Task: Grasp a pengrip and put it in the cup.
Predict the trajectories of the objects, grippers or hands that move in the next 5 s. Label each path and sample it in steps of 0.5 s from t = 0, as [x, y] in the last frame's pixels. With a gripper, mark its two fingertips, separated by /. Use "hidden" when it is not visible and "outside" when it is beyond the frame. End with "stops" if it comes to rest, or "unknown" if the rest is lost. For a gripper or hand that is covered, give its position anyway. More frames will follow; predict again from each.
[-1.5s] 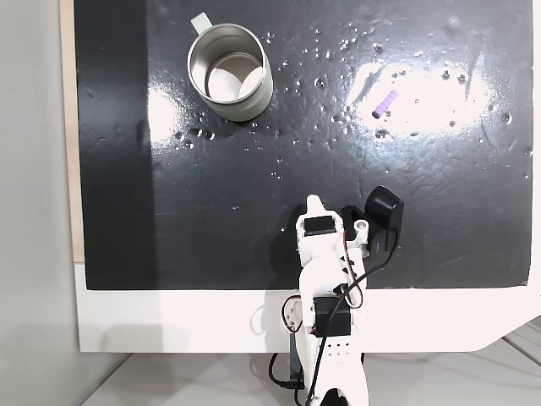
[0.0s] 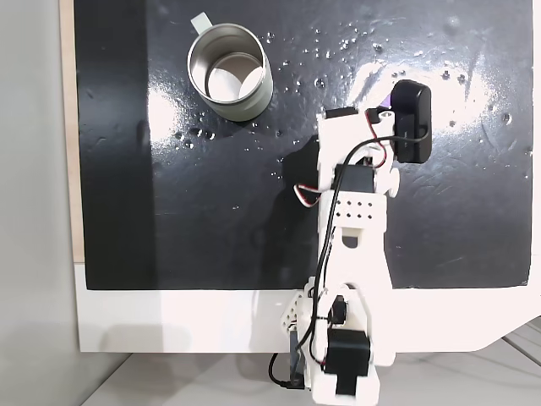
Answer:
white robot gripper: [341, 129]/[342, 136] [348, 113]/[357, 129] [355, 99]/[372, 123] [365, 93]/[385, 118] [375, 93]/[395, 115] [376, 100]/[393, 113] [381, 101]/[390, 110] [380, 101]/[389, 109] [364, 100]/[372, 108] [314, 93]/[321, 101] [265, 86]/[270, 95]

